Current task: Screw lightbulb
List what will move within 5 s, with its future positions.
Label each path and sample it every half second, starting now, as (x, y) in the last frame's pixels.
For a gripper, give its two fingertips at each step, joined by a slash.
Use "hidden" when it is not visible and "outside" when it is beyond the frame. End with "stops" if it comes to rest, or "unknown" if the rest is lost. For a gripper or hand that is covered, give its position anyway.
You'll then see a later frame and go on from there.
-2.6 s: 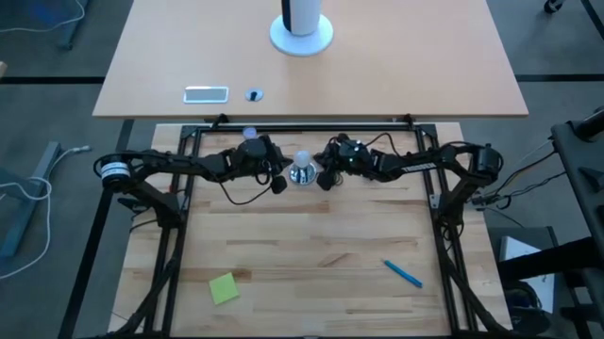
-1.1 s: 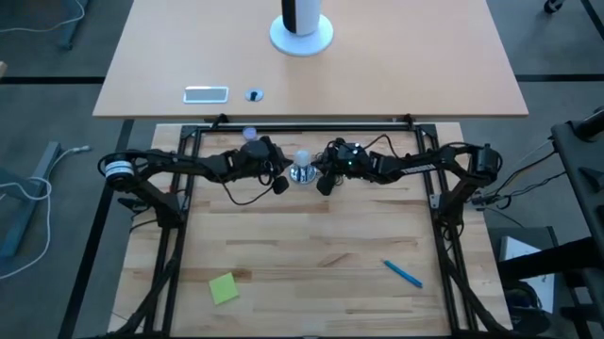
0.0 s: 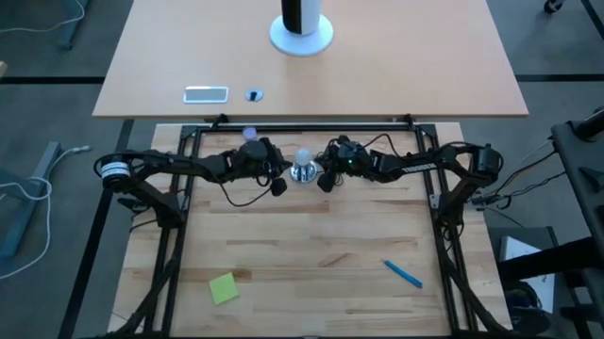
robot's left gripper: (292, 164)/(292, 164) (294, 161)/(294, 161) (290, 151)/(290, 151) (295, 149)/(295, 149) (296, 155)/(296, 155) (289, 160)/(289, 160) (294, 151)/(294, 151) (295, 156)/(295, 156) (295, 151)/(295, 151) (291, 158)/(291, 158) (293, 149)/(293, 149)

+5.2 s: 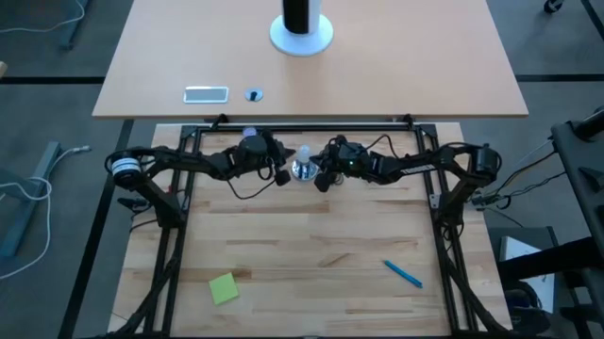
robot's left gripper: (296, 153)/(296, 153) (294, 152)/(294, 152) (299, 150)/(299, 150) (296, 149)/(296, 149) (301, 139)/(301, 139) (304, 148)/(304, 148) (303, 148)/(303, 148) (303, 153)/(303, 153) (296, 158)/(296, 158) stops

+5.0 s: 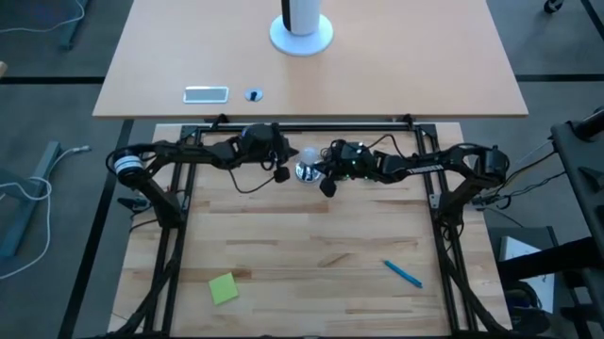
robot's right gripper: (314, 166)/(314, 166) (316, 159)/(316, 159) (319, 159)/(319, 159) (322, 153)/(322, 153) (319, 157)/(319, 157) (321, 155)/(321, 155) (323, 154)/(323, 154) (321, 154)/(321, 154) (319, 158)/(319, 158) (320, 155)/(320, 155) (322, 151)/(322, 151)

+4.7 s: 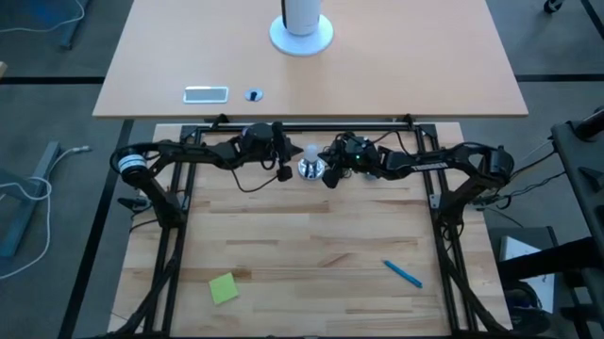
white light bulb: (311, 153) (310, 153) (311, 153) (311, 153) (312, 153) (312, 153) (311, 150) (305, 147) (292, 139) (290, 138) (297, 146)
robot's left gripper: (303, 151)/(303, 151) (303, 152)/(303, 152) (303, 150)/(303, 150) (296, 150)/(296, 150) (303, 152)/(303, 152) (303, 150)/(303, 150) (306, 152)/(306, 152) (303, 151)/(303, 151) (288, 147)/(288, 147) (280, 135)/(282, 138) (275, 156)/(275, 156)
robot's right gripper: (319, 155)/(319, 155) (322, 151)/(322, 151) (319, 154)/(319, 154) (320, 154)/(320, 154) (320, 153)/(320, 153) (321, 154)/(321, 154) (321, 152)/(321, 152) (321, 153)/(321, 153) (324, 157)/(324, 157) (324, 157)/(324, 157) (326, 169)/(326, 169)

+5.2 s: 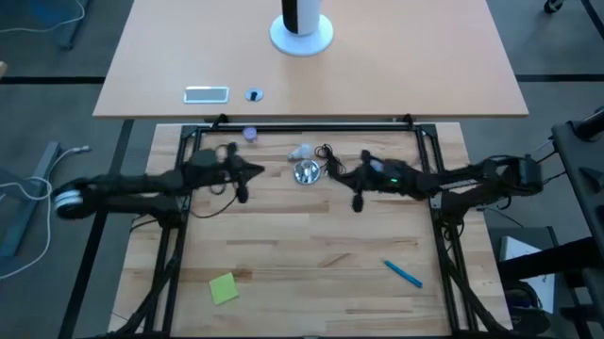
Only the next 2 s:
robot's left gripper: (267, 168)/(267, 169) (241, 170)/(241, 170) (194, 136)/(194, 136) (189, 119)/(189, 119) (192, 120)/(192, 120)
robot's right gripper: (332, 177)/(332, 177) (368, 178)/(368, 178) (381, 186)/(381, 186) stops

